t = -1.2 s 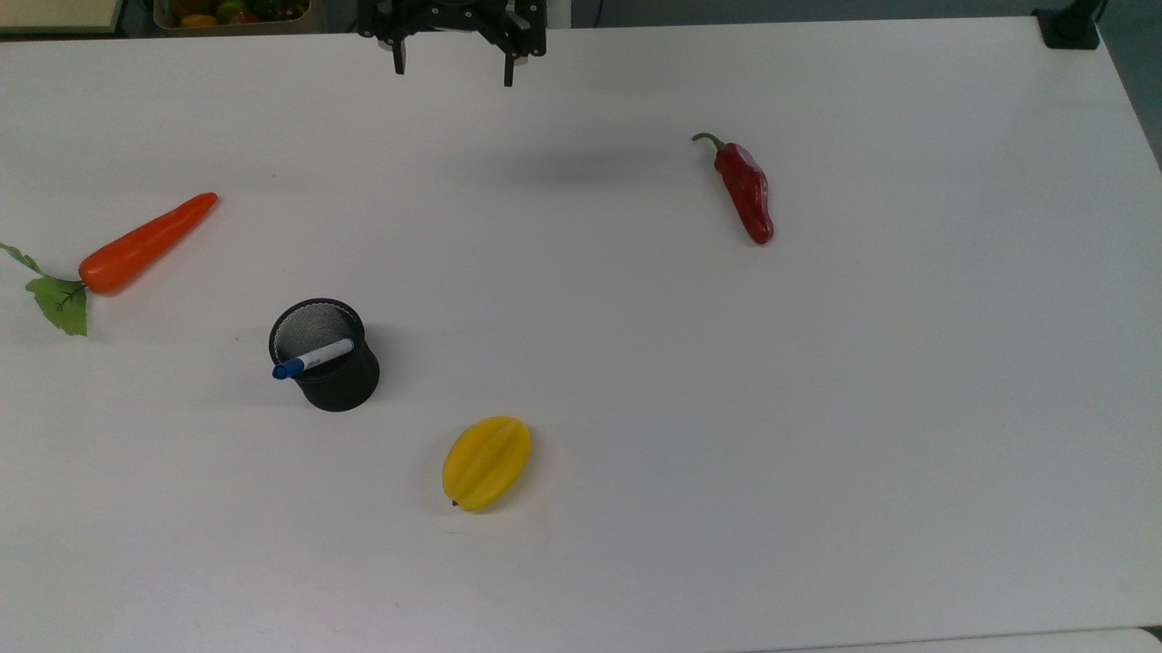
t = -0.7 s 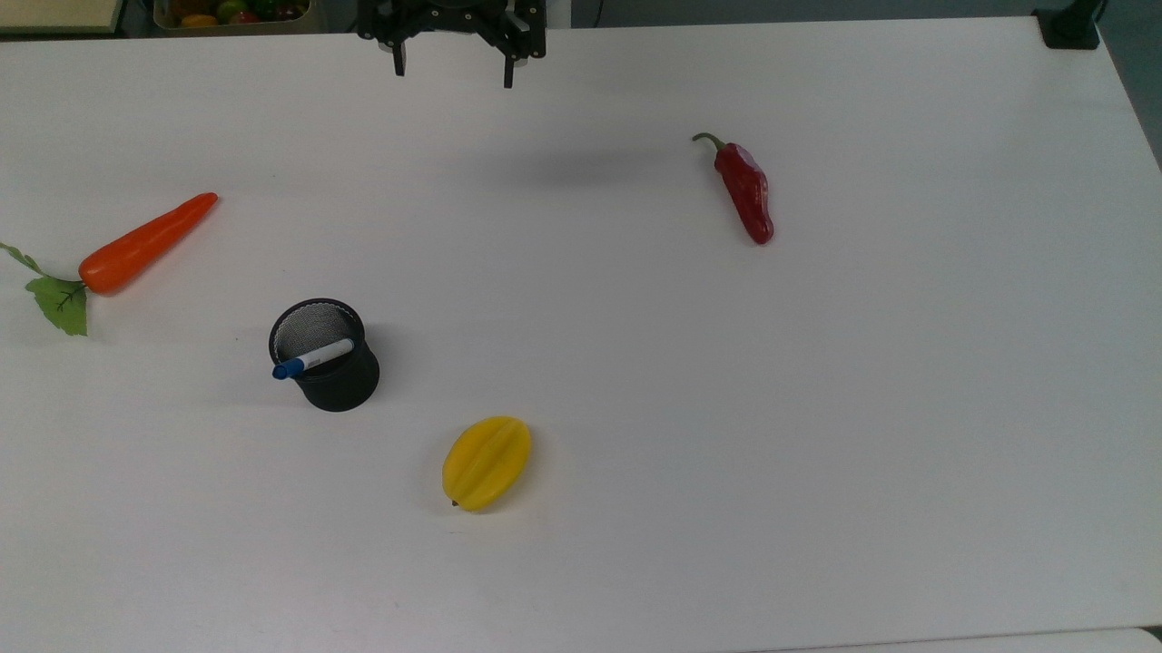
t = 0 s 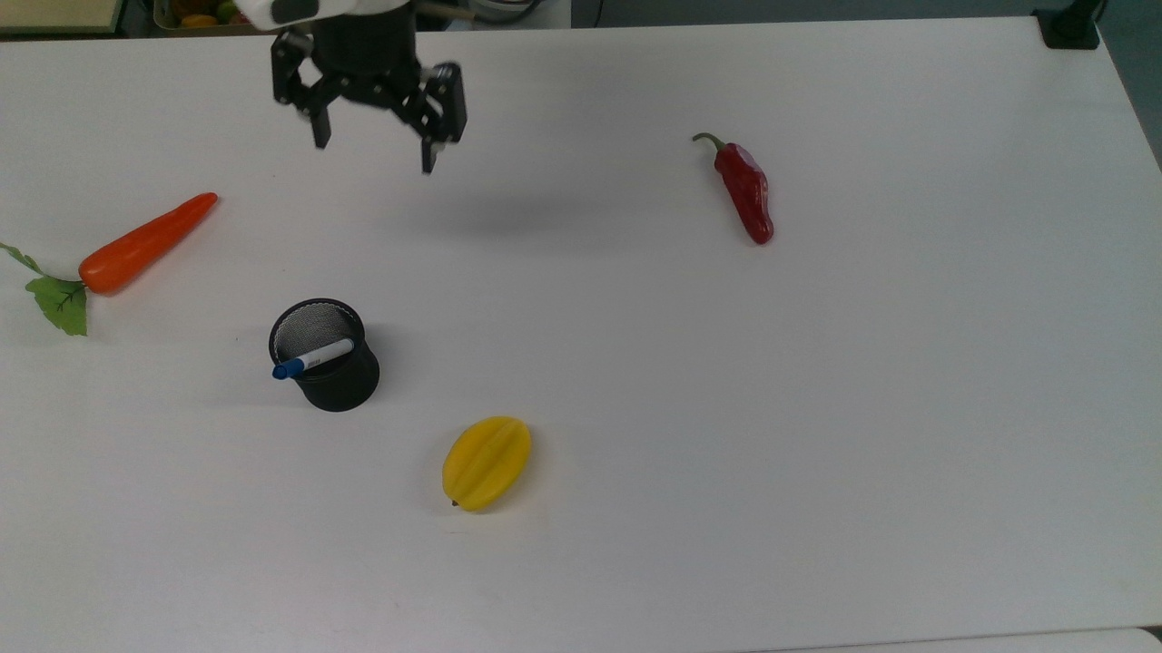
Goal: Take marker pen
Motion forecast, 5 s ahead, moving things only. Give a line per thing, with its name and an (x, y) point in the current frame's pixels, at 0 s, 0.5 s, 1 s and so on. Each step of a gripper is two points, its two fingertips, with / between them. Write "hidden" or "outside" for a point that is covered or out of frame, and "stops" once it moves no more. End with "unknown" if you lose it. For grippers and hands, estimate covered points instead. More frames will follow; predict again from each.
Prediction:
white marker pen with blue cap: (314, 359) (314, 359) (314, 359) (314, 359) (313, 360) (303, 360) (268, 310) (379, 261) (492, 217) (538, 199) (563, 233)
gripper: (328, 145)/(424, 166) (272, 261)/(360, 291) (250, 335)/(327, 363) (265, 365)/(310, 381) (279, 376)/(295, 381) (271, 375)/(287, 380) (212, 310)/(231, 316) (337, 282)/(356, 287) (482, 250)/(499, 253) (528, 247)/(544, 250) (534, 253)/(554, 256)

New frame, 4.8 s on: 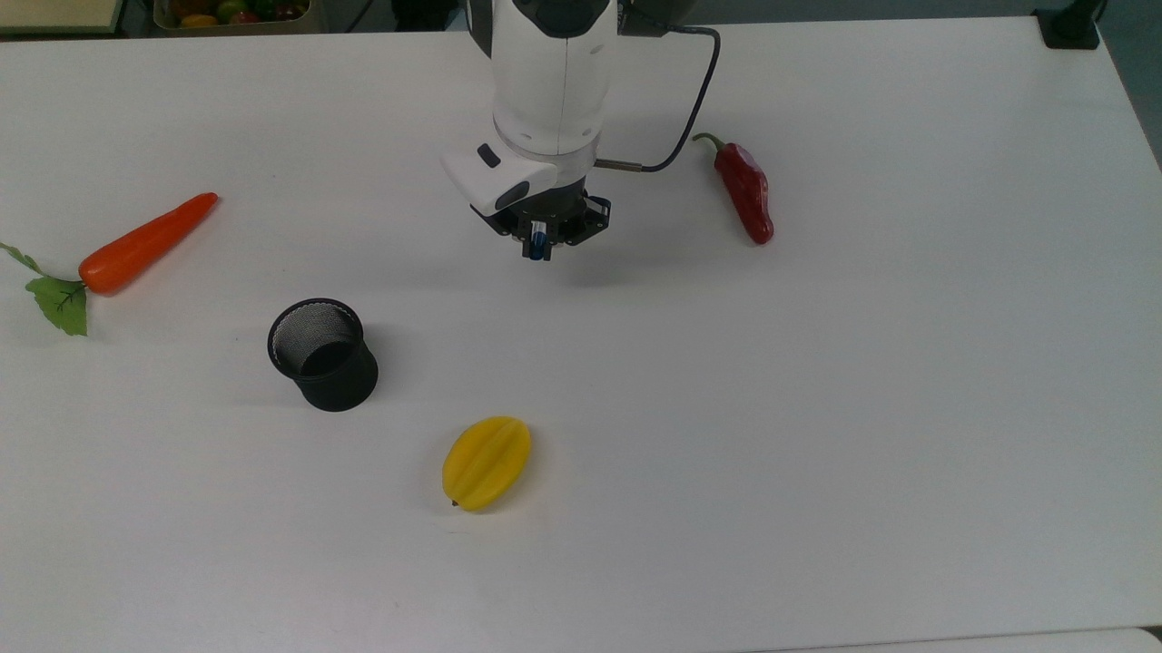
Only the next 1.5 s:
white marker pen with blue cap: (545, 207) (597, 267) (667, 271) (721, 276)
gripper: (531, 253)/(547, 255) (520, 249)/(572, 256) (495, 223)/(581, 232) (403, 112)/(499, 122)

